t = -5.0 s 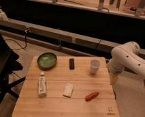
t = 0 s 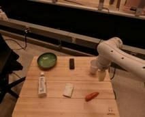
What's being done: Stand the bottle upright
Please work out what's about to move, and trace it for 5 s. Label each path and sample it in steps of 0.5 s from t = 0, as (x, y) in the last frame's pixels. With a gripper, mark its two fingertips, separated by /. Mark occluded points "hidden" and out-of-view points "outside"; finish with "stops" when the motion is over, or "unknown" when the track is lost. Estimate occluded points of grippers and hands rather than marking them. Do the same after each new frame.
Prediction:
robot's right gripper: (100, 81)/(95, 66) (99, 80)/(94, 65) (96, 80)/(91, 65) (94, 79)/(88, 64) (89, 78)/(78, 66) (74, 78)/(59, 71) (73, 78)/(59, 70) (67, 78)/(53, 71) (64, 78)/(49, 72) (63, 79)/(49, 73) (61, 79)/(46, 74)

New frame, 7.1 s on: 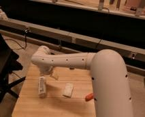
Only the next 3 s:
robot's right gripper: (57, 80)/(42, 76) (53, 76)/(38, 75) (52, 73)/(36, 73) (52, 71)/(36, 72) (52, 72)/(37, 72) (53, 73)/(38, 74) (53, 76)/(39, 76)

